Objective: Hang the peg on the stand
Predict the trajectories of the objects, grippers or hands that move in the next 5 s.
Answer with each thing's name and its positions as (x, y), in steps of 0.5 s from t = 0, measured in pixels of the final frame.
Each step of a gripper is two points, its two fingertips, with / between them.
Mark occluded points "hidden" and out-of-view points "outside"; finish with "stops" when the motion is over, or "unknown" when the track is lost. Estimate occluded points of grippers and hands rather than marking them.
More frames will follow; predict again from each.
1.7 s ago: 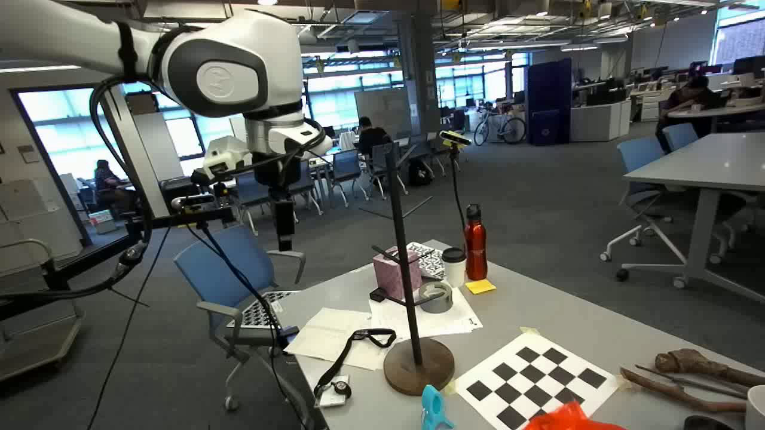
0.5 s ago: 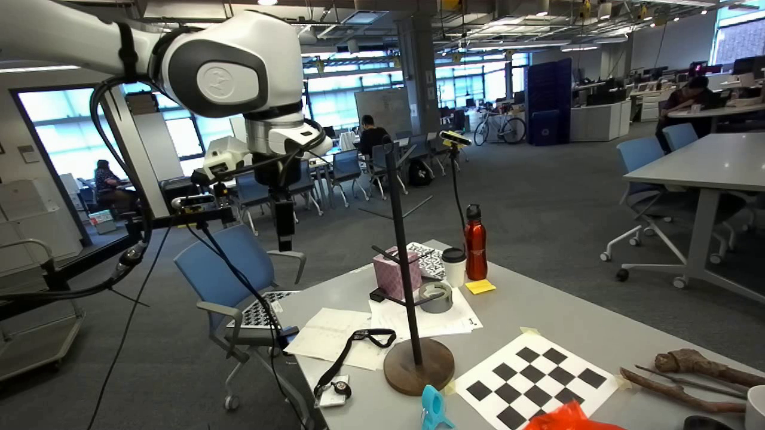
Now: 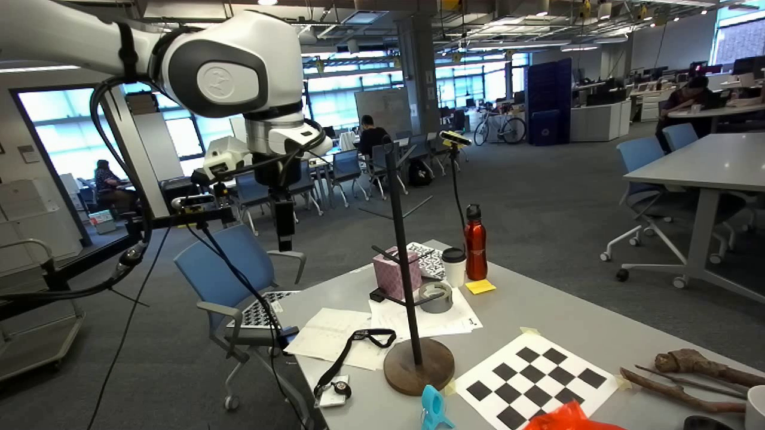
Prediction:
gripper: (287, 249)/(281, 226) (288, 250)/(282, 228) (295, 269)/(290, 246) (328, 303)/(318, 281) (343, 316)/(332, 292) (344, 330)/(334, 305) (350, 369)/(340, 337) (358, 397)/(344, 362) (377, 392)/(359, 358) stops

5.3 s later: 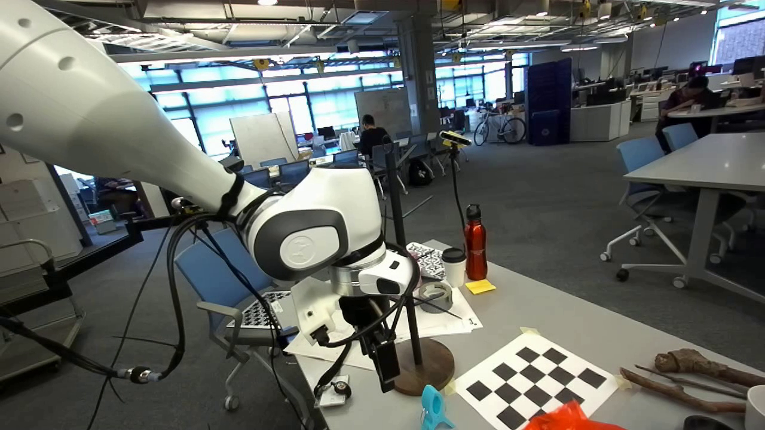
gripper: (388, 387)/(368, 354) (397, 384)/(377, 351) (403, 374)/(382, 343) (423, 385)/(398, 352) (433, 392)/(407, 354) (440, 401)/(415, 360) (441, 400)/(416, 360) (440, 408)/(413, 369) (443, 409)/(415, 373) stops

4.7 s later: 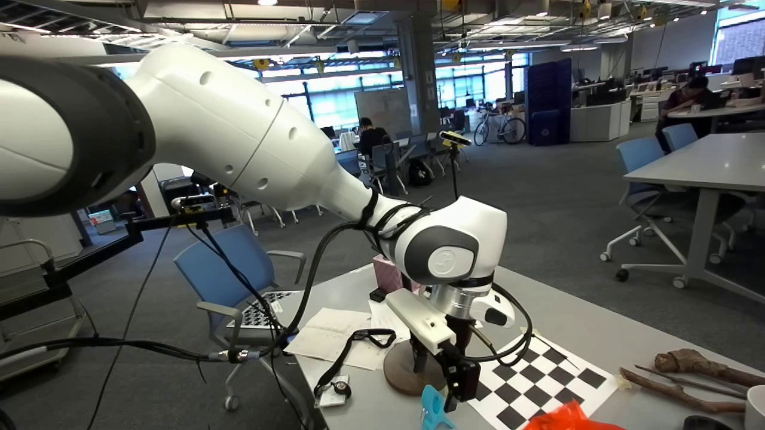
blue plastic peg: (434, 413) (434, 413) (434, 413) (434, 413) (434, 413) (434, 413) (435, 414) (439, 416) (444, 416) (446, 401) (454, 376)
gripper: (448, 410)/(420, 374) (448, 409)/(420, 374) (448, 409)/(420, 374) (449, 413)/(420, 377) (448, 421)/(420, 385) (451, 424)/(422, 387) (448, 425)/(428, 398) (446, 419)/(438, 409) (451, 420)/(444, 410) (455, 402)/(447, 392) (464, 376)/(455, 367)

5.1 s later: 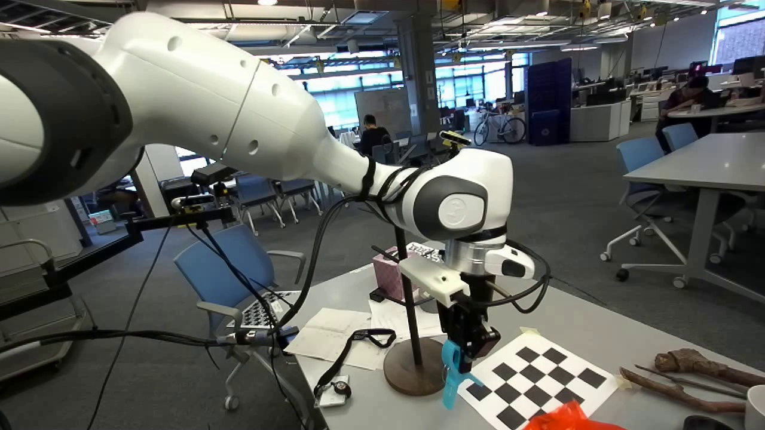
blue plastic peg: (455, 373) (451, 356) (447, 339) (444, 322) (448, 309) (451, 297) (449, 295) (449, 293) (448, 293) (448, 293) (461, 301)
gripper: (465, 372)/(456, 364) (462, 352)/(453, 344) (454, 335)/(445, 328) (452, 316)/(443, 310) (452, 295)/(443, 291) (459, 292)/(450, 289) stops

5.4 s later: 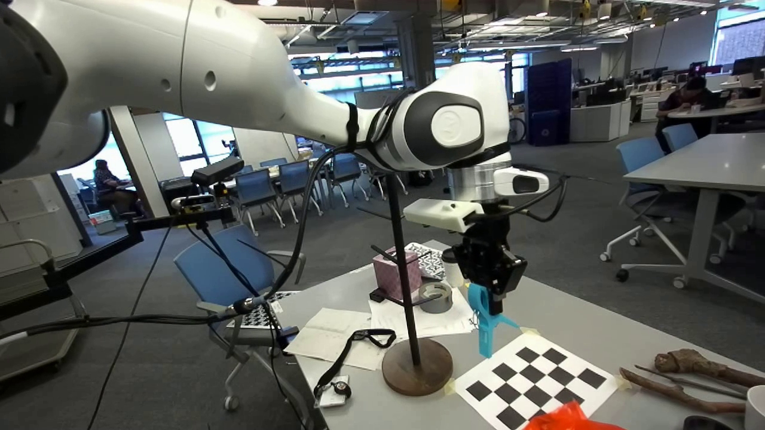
blue plastic peg: (486, 319) (492, 304) (486, 292) (480, 280) (476, 273) (474, 270) (473, 268) (470, 270) (466, 271) (467, 268) (462, 267)
gripper: (496, 313)/(485, 308) (503, 301)/(493, 296) (496, 288)/(487, 282) (489, 276)/(480, 271) (486, 267)/(477, 262) (484, 266)/(475, 260) (480, 265)/(472, 260) (478, 267)/(469, 263) (474, 267)/(465, 263) (477, 264)/(468, 260) (471, 262)/(462, 258)

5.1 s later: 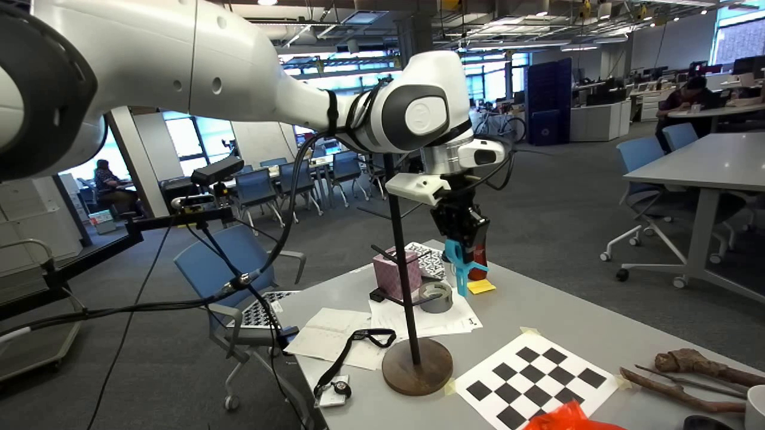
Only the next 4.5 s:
blue plastic peg: (461, 266) (455, 267) (448, 270) (443, 271) (441, 271) (438, 271) (430, 267) stops
gripper: (469, 262)/(461, 258) (462, 260)/(454, 256) (457, 266)/(449, 262) (450, 266)/(443, 261) (449, 267)/(441, 262) (447, 268)/(440, 263) (436, 264)/(430, 259) stops

